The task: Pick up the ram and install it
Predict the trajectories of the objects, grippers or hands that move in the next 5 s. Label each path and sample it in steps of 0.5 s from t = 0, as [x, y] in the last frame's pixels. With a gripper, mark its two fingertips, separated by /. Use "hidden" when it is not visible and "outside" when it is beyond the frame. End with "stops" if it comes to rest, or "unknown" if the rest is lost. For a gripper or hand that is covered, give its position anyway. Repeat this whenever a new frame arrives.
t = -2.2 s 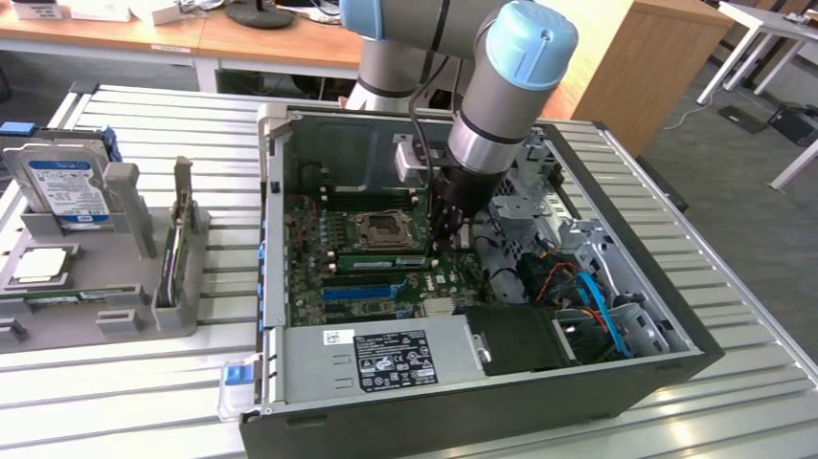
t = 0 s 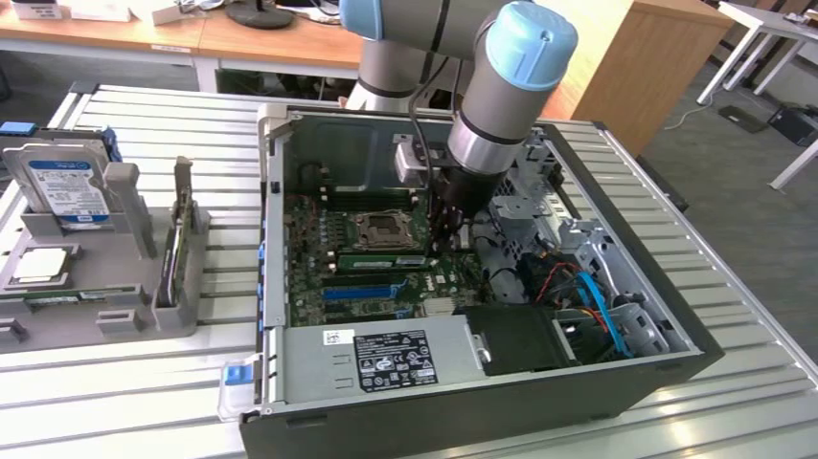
black robot gripper: [435, 254]/[433, 236] [436, 252]/[434, 234] [437, 250]/[435, 232] [437, 249]/[436, 231] [435, 249]/[433, 231] [427, 249]/[427, 231] [422, 249]/[422, 231] [420, 249]/[420, 231] stops

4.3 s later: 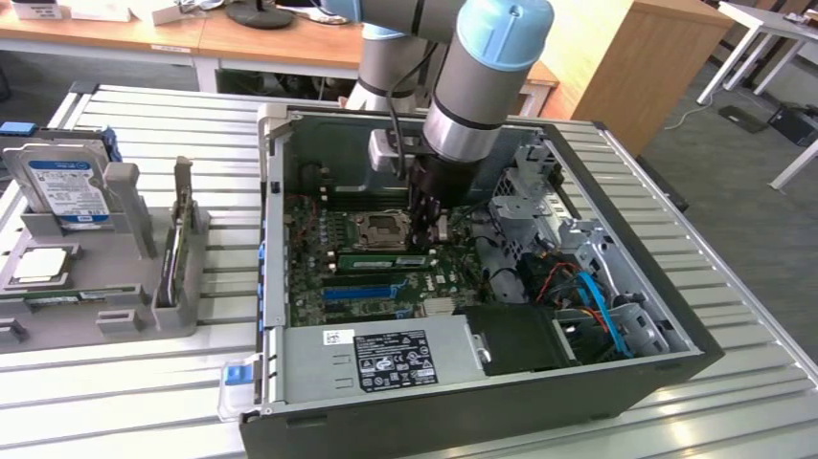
black robot gripper: [417, 249]/[417, 231] [416, 249]/[416, 231] [412, 249]/[412, 231] [406, 249]/[407, 231] [401, 249]/[402, 231] [395, 249]/[397, 231] [389, 250]/[391, 232] [382, 250]/[385, 232] [376, 250]/[378, 232] stops

